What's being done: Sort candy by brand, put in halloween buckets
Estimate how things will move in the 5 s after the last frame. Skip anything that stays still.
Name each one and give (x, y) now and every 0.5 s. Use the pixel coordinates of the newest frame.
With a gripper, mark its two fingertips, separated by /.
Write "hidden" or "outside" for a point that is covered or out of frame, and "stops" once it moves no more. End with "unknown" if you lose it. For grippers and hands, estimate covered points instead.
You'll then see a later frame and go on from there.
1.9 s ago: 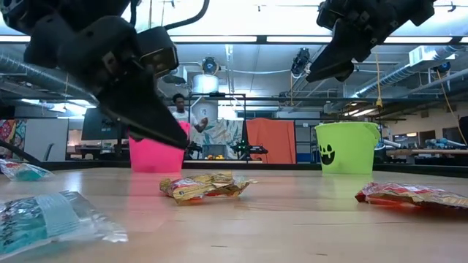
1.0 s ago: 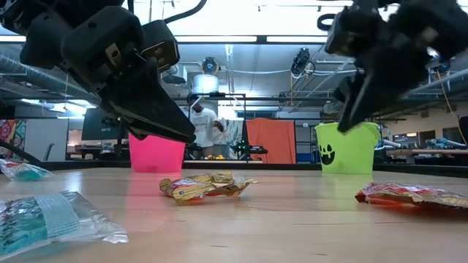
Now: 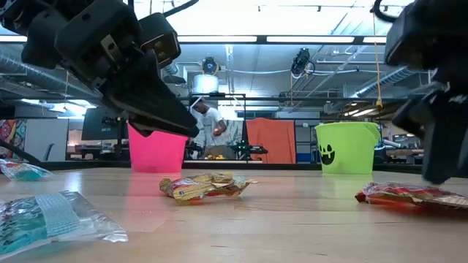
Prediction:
red and gold gummy packet: (413, 195) (375, 127) (336, 59) (298, 4) (259, 4) (222, 11) (190, 49) (163, 82) (159, 95) hidden hidden
robot's left gripper: (197, 134)/(194, 125) (200, 129)/(197, 119) (199, 130)/(196, 121) (196, 138)/(195, 138) (157, 68)/(161, 68) (135, 48)/(138, 46) (130, 39)/(133, 36) (129, 40)/(133, 37) (129, 41)/(132, 38) (129, 41)/(132, 38) (123, 57)/(123, 52)
robot's right gripper: outside/(430, 184) (425, 209)/(399, 208) (382, 186)/(380, 186) outside outside (217, 7)/(216, 7) (170, 52)/(170, 52) (170, 91)/(170, 92) (167, 103)/(167, 103) (164, 101)/(167, 104) (156, 52)/(154, 62)

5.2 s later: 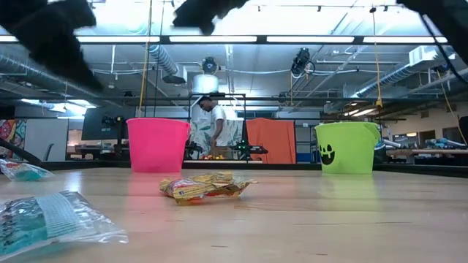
teal candy in clear wrapper: (24, 171) (24, 171) (29, 170) (42, 168) (55, 166) (96, 130) (169, 63) (215, 42) (239, 53) (243, 50) (248, 48)
robot's left gripper: (102, 92)/(102, 90) (44, 151)/(35, 152) (34, 154)/(10, 156) (33, 174)/outside (38, 180)/(31, 183) (92, 149)/(91, 149) (158, 76)/(158, 76) (216, 50)/(216, 50) (236, 65)/(236, 65) (244, 56)/(244, 56) (255, 55)/(255, 55)
robot's right gripper: (177, 13)/(174, 24) outside outside outside outside outside outside/(237, 11) (269, 7)/(266, 19) (257, 25)/(256, 37) (252, 27)/(252, 39) (252, 31)/(252, 36)

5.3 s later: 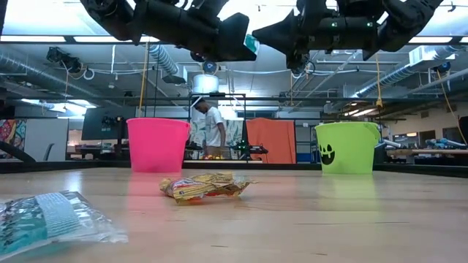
teal candy in clear wrapper: (250, 46) (250, 50) (250, 53) (249, 57) (250, 53) (250, 52) (249, 55) (262, 74) (304, 100) (334, 112) hidden
robot's left gripper: (255, 57)/(255, 57) (250, 71)/(251, 71) (247, 70)/(247, 71) (247, 70)/(247, 70) (249, 63)/(249, 63) (250, 61)/(250, 61) (246, 66)/(252, 67) (237, 86)/(246, 89) (233, 93)/(241, 96) (217, 85)/(224, 87) (168, 70)/(168, 69)
robot's right gripper: (252, 35)/(252, 35) (252, 34)/(252, 34) (252, 36)/(252, 40) (254, 44)/(253, 54) (254, 48)/(254, 57) (253, 47)/(253, 47) (253, 49)/(253, 49) (262, 68)/(262, 68) (309, 93)/(309, 93) (335, 109)/(337, 109) (313, 82)/(313, 90)

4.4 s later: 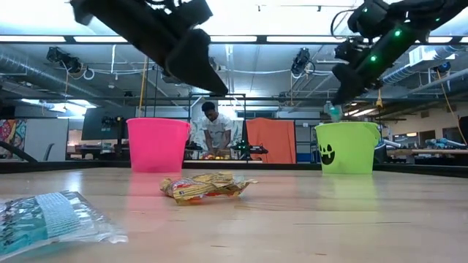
gold gummy packet: (206, 188) (206, 188) (206, 188) (206, 188) (206, 188) (206, 188) (206, 188) (212, 188) (213, 130) (215, 92) (203, 56)
robot's left gripper: (220, 90)/(227, 92) (180, 67)/(182, 67) (145, 74)/(142, 72) (141, 75)/(136, 71) (143, 73)/(138, 70) (145, 71)/(140, 68) (145, 70)/(141, 67) (146, 69)/(142, 65) stops
robot's right gripper: (332, 105)/(333, 105) (316, 91)/(319, 97) (297, 81)/(294, 92) (264, 131)/(261, 144) (234, 154)/(232, 168) (213, 164)/(212, 178) (219, 175)/(218, 187) (225, 190)/(224, 191) (220, 104)/(220, 105) (224, 72)/(224, 72) (212, 43)/(212, 43)

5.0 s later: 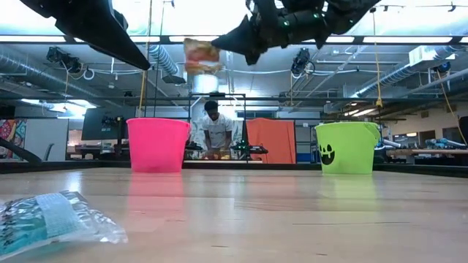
gold gummy packet: (203, 56) (184, 79) (165, 104) hidden hidden hidden hidden hidden hidden hidden hidden
robot's left gripper: (149, 67)/(145, 63) (153, 62)/(150, 57) (152, 63)/(149, 58) (152, 63)/(148, 59) (38, 115)/(3, 104) outside outside outside outside (9, 131)/(3, 131) (145, 61)/(146, 63)
robot's right gripper: (212, 43)/(212, 43) (193, 60)/(193, 60) (171, 87)/(171, 87) (172, 81)/(173, 86) (194, 25)/(192, 34) (221, 2)/(219, 11) outside/(229, 9) (232, 1)/(229, 10) outside/(227, 7) (234, 5)/(231, 14) (254, 10)/(252, 17)

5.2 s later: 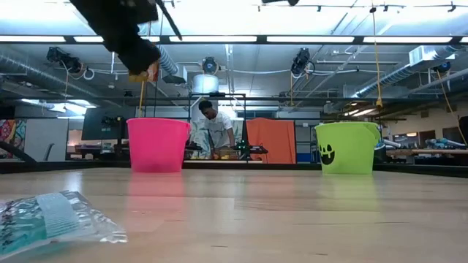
orange-gold gummy packet: (144, 69) (165, 84) (164, 107) hidden hidden hidden hidden hidden hidden hidden hidden
robot's left gripper: (145, 65)/(147, 67) (171, 81)/(173, 82) (163, 114)/(165, 115) (164, 113)/(172, 118) (188, 77)/(197, 78) (190, 36)/(200, 32) (194, 2)/outside (195, 3)/outside outside outside outside
robot's right gripper: outside/(262, 2) outside outside outside (311, 4)/(309, 11) (297, 18)/(299, 24) outside/(294, 13) (255, 21)/(256, 37) (202, 3)/(207, 29) outside outside

